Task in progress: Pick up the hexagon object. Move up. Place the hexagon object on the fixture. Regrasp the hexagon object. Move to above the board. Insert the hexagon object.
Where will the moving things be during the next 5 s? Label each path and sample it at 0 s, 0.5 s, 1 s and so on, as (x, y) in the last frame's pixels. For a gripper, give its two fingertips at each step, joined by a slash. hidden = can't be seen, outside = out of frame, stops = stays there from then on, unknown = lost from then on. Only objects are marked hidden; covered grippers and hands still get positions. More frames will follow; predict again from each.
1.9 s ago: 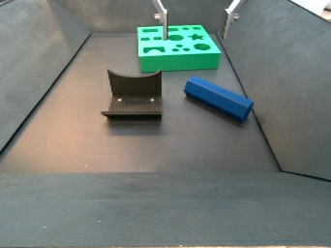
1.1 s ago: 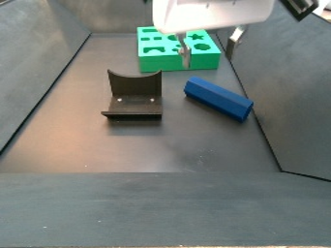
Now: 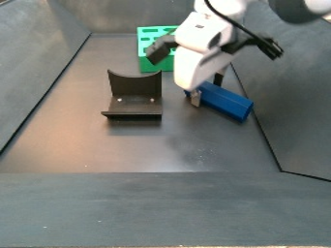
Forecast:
blue hexagonal peg: (218, 99) (222, 97) (222, 97) (223, 96) (227, 84) (231, 64) (238, 39) (238, 16) (209, 10) (179, 7) (158, 17)
gripper: (196, 103)/(215, 88) (202, 100)/(210, 94) (201, 102)/(209, 95) (203, 100)/(211, 94) (204, 87)/(213, 80) (206, 69)/(216, 63) (211, 44)/(221, 39) (207, 23)/(219, 20) (184, 15)/(201, 14) (165, 10)/(185, 13) (151, 15)/(171, 17)

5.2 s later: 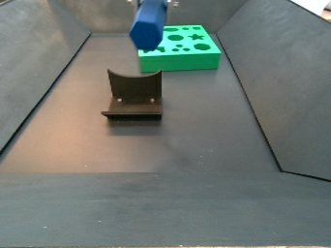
blue hexagonal peg: (149, 21) (137, 26) (134, 29) (136, 33) (137, 43) (137, 66) (133, 76) stops
gripper: (142, 18)/(161, 20) (126, 18)/(145, 19) (126, 16)/(145, 16) (127, 14)/(145, 13) (129, 28)/(146, 28) (130, 56)/(146, 56) (119, 59)/(154, 59) (114, 30)/(153, 31) (108, 1)/(149, 1) outside outside

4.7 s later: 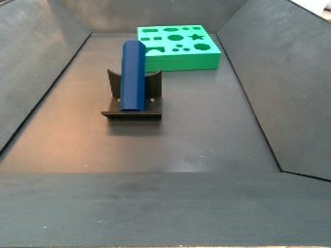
blue hexagonal peg: (133, 76) (133, 76) (133, 76) (133, 76) (133, 76) (133, 76) (133, 76) (133, 76) (133, 75) (132, 65) (125, 39)
gripper: outside outside outside outside outside outside (111, 11)/(154, 7) (115, 43)/(154, 40) (117, 65)/(154, 63) (123, 57)/(141, 56) (116, 29)/(137, 30)

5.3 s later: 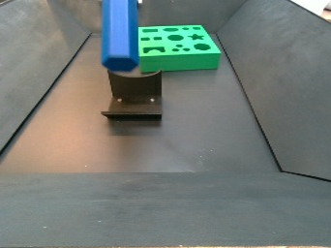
blue hexagonal peg: (120, 21) (137, 13) (155, 5) (165, 0) hidden hidden (195, 0) (197, 0) (200, 3) (203, 6) (205, 11)
gripper: (110, 5)/(134, 7) outside outside outside outside outside outside outside outside outside outside

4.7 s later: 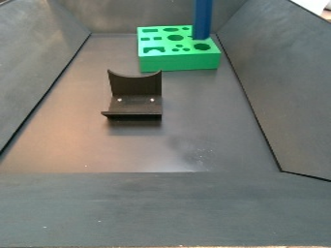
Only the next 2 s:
blue hexagonal peg: (204, 8) (205, 14) (206, 19) (204, 22) (200, 25)
gripper: outside outside/(213, 0) (200, 3)/(214, 3) (197, 7)/(210, 8) (194, 14)/(207, 15)

